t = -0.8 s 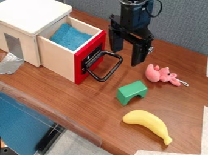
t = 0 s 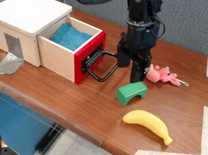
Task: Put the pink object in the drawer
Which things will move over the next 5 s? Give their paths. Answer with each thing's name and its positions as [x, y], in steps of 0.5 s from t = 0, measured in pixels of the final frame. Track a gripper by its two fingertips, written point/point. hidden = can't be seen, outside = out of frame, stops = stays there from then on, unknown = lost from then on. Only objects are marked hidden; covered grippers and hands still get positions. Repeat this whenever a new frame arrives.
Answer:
pink plush bunny: [162, 75] [162, 75] [162, 75] [162, 75] [161, 74] [160, 74] [158, 66] [139, 52] [108, 39] [84, 27] [71, 23]
black robot gripper: [124, 66]/[137, 82] [139, 64]/[146, 78] [151, 63]/[157, 77] [157, 68]/[164, 85] [158, 72]/[162, 83] [155, 72]/[158, 80] [151, 65]/[154, 73] [131, 53]/[135, 59] [100, 42]/[105, 48] [76, 30]/[81, 36] [64, 26]/[69, 31]

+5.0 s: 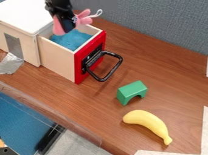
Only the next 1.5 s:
pink plush bunny: [71, 23] [70, 32] [71, 41] [72, 45]
black robot gripper: [64, 26]/[69, 31] [65, 35]/[70, 40] [66, 33]/[77, 41] [68, 26]/[81, 36]

